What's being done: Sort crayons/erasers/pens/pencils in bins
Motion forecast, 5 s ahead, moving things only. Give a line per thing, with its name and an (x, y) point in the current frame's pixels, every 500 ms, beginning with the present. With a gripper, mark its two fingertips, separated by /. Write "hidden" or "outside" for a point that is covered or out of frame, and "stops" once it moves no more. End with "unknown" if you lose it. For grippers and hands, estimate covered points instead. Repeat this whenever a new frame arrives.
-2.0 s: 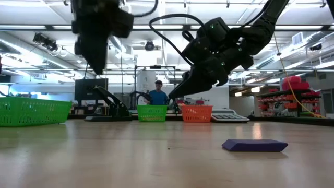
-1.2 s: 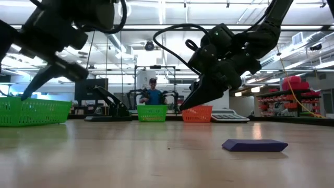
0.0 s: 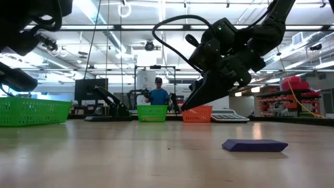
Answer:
robot's left gripper: outside outside outside outside outside outside (43, 108)/(18, 112) (110, 92)/(107, 96) (136, 85)/(140, 85) (153, 84)/(153, 84) (146, 67)/(145, 66)
robot's right gripper: (187, 106)/(183, 109) (188, 107)/(183, 109) (188, 107)/(183, 109) (188, 107)/(183, 109) (188, 107)/(183, 109) (188, 107)/(183, 109) (189, 108)/(184, 111) (190, 110)/(187, 114) (194, 113)/(192, 118) (197, 102)/(195, 105) (201, 88)/(202, 92)

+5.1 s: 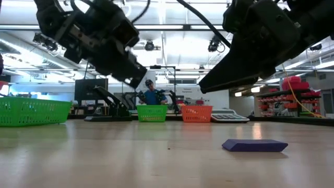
robot's left gripper: (141, 73)/(140, 72) (83, 122)/(82, 122) outside outside outside outside outside outside outside outside outside
robot's right gripper: (201, 87)/(203, 91) (196, 88)/(199, 90) (187, 97)/(190, 95) (183, 100)/(186, 98) (175, 93)/(179, 91) (174, 91)/(178, 90) (176, 86)/(179, 86) (178, 92)/(181, 91) (179, 93)/(182, 92) (177, 91)/(180, 90) (177, 91)/(180, 90)

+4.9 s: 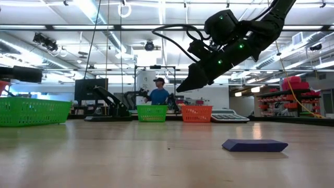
robot's left gripper: outside outside outside (95, 94)/(95, 95) (112, 71)/(113, 72) (114, 70)/(115, 70) (119, 72)/(120, 73) (145, 68)/(146, 68) (156, 66)/(157, 66) (164, 70)/(165, 69) (165, 70)/(166, 70)
robot's right gripper: (177, 91)/(180, 90) (177, 91)/(180, 90) (184, 92)/(186, 91) (179, 58)/(181, 61) (177, 51)/(179, 58) (197, 61)/(196, 67) (234, 72)/(228, 80) (234, 98)/(228, 102) (245, 73)/(233, 83) (260, 136)/(245, 132) (264, 156)/(252, 151)

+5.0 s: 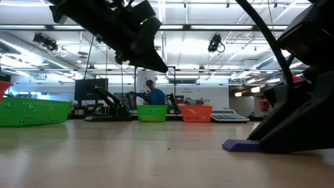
purple eraser: (255, 146) (246, 131) (219, 80) hidden hidden hidden hidden hidden hidden hidden hidden
robot's left gripper: (165, 70)/(166, 70) (166, 70)/(166, 70) (162, 35)/(162, 35) (136, 9)/(136, 9) (119, 24)/(119, 24) (104, 36)/(104, 36) (68, 50)/(67, 50) (57, 59)/(56, 59) (57, 59)/(57, 59) (65, 52)/(65, 52) (4, 60)/outside
robot's right gripper: (264, 156)/(252, 151) (251, 130)/(244, 128) (212, 64)/(209, 68) outside outside outside outside outside outside (93, 21)/(89, 36) (210, 69)/(204, 73)

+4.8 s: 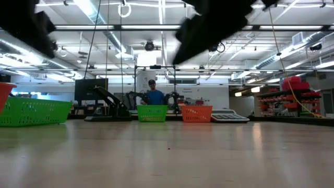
orange plastic basket: (4, 96) (3, 91) (2, 87) (2, 88) (8, 96) (18, 107) (18, 108) stops
robot's left gripper: (58, 56)/(56, 54) outside outside outside (9, 121)/(1, 118) (57, 108)/(52, 104) (55, 100)/(42, 86) (21, 70)/(6, 61) outside outside outside
robot's right gripper: (181, 54)/(171, 62) (235, 67)/(229, 72) (242, 72)/(236, 76) (243, 74)/(237, 77) (247, 81)/(241, 83) (249, 83)/(243, 85) (250, 83)/(243, 85) (250, 83)/(244, 85) (251, 83)/(245, 86) (247, 82)/(244, 86) (243, 80)/(242, 86)

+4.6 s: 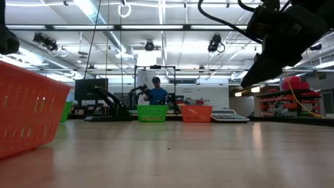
robot's left gripper: outside outside outside outside outside outside outside outside outside outside (2, 67)/outside
robot's right gripper: (246, 81)/(243, 86) (242, 80)/(242, 86) (239, 79)/(240, 85) (236, 79)/(237, 84) (235, 79)/(236, 83) (240, 84)/(240, 87) (243, 88)/(243, 90) (244, 89)/(244, 91) (245, 90)/(245, 92) (246, 92)/(246, 93) (248, 92)/(247, 93)

